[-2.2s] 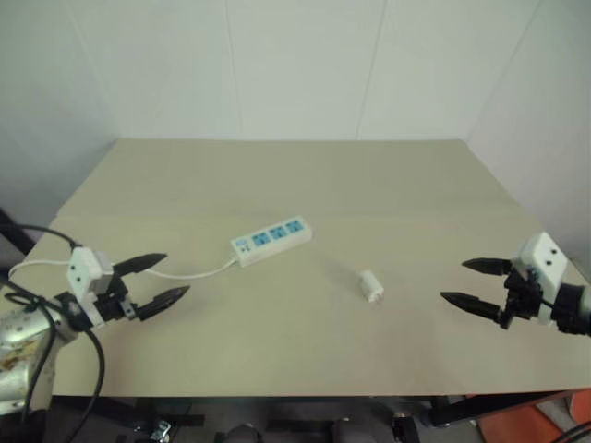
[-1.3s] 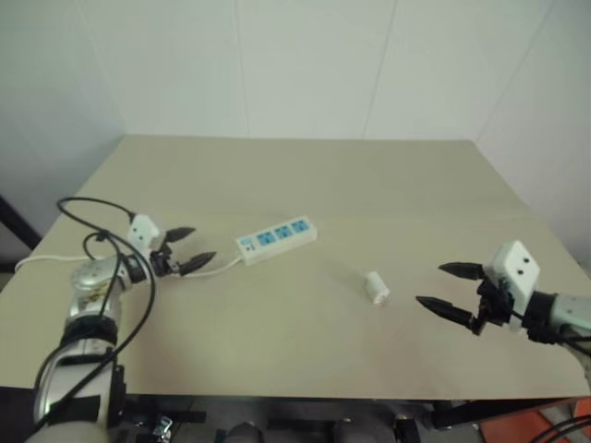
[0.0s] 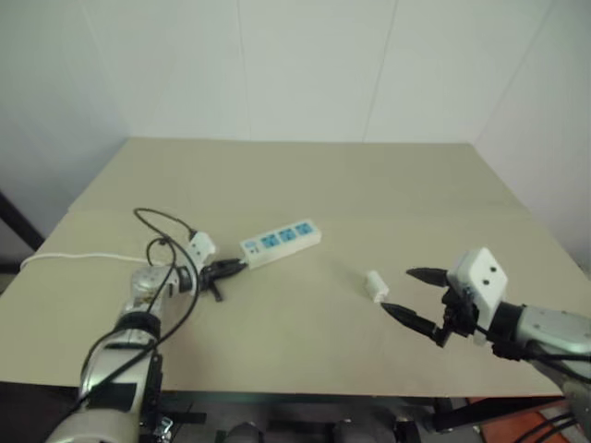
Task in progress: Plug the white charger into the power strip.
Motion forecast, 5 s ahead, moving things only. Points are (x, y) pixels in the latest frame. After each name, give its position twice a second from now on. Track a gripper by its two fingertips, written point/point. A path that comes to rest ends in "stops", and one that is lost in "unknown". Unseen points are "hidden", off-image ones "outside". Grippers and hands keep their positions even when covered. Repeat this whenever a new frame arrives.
white power strip: (281, 244) (281, 266) (280, 278) (280, 281) (280, 281) (279, 281) (277, 281) (275, 282) (277, 285) (283, 286) (289, 287)
left gripper: (243, 259)/(248, 264) (242, 286)/(247, 290) (237, 288)/(247, 310) (233, 275)/(246, 308) (236, 264)/(248, 296) (250, 268)/(260, 300) (247, 269)/(259, 300) (246, 274)/(258, 301) (248, 278)/(258, 304) (254, 278)/(263, 305) (260, 278)/(269, 306)
right gripper: (405, 271)/(380, 304) (402, 275)/(377, 305) (401, 275)/(376, 305) (406, 275)/(380, 305) (414, 274)/(387, 305) (425, 276)/(395, 306) (423, 277)/(394, 307) (420, 279)/(392, 309) (418, 252)/(390, 281) (407, 237)/(378, 261) (392, 248)/(365, 268)

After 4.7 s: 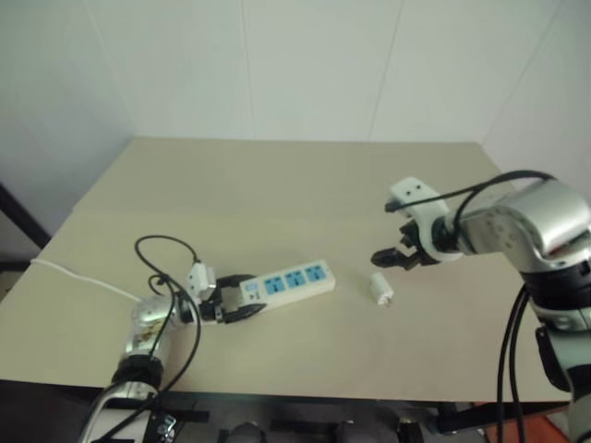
white power strip: (287, 286) (291, 288) (290, 291) (290, 293) (289, 294) (299, 319) (305, 328) (307, 333) stops
white charger: (381, 289) (381, 289) (378, 288) (376, 287) (384, 280) (350, 253) (320, 259) (290, 283) (279, 299) (278, 303) (277, 304)
left gripper: (258, 277)/(267, 305) (261, 279)/(271, 307) (260, 282)/(270, 311) (260, 285)/(270, 314) (259, 286)/(269, 316) (268, 300)/(271, 335) (273, 308)/(275, 345) (275, 312)/(277, 349) stops
right gripper: (400, 240)/(371, 260) (387, 254)/(361, 273) (382, 265)/(359, 279) (377, 275)/(360, 283) (381, 269)/(366, 281) (354, 241)/(341, 254) (325, 248)/(313, 261) (294, 273)/(284, 285) (283, 289)/(274, 301) (282, 291)/(274, 304) (282, 293)/(273, 307)

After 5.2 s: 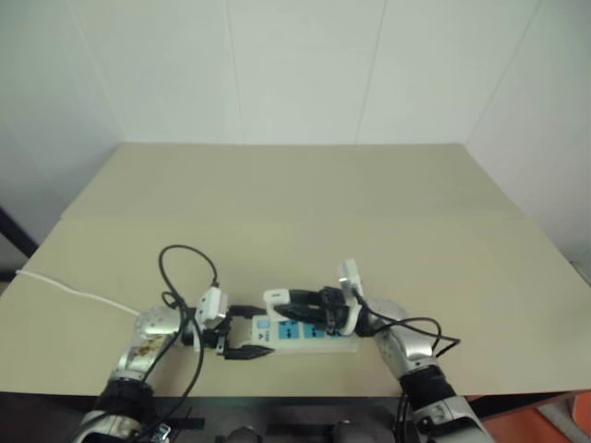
white charger: (277, 305) (287, 304) (284, 305) (281, 305) (281, 308) (282, 310) (284, 311) (293, 311) (290, 314) (286, 316) (282, 316)
right gripper: (282, 293)/(273, 307) (290, 293)/(283, 306) (288, 294)/(281, 308) (285, 294)/(277, 308) (284, 297)/(278, 311) (285, 300)/(278, 313) (286, 301)/(280, 315) (295, 302)/(287, 317) (293, 304)/(284, 320) (289, 305)/(281, 323) (285, 305)/(277, 323)

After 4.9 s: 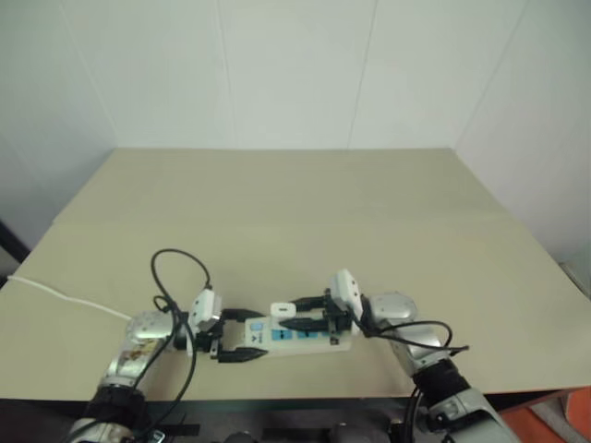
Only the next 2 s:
right gripper: (286, 305)/(278, 323) (282, 305)/(275, 324) (279, 302)/(272, 320) (277, 301)/(278, 334) (281, 297)/(281, 336)

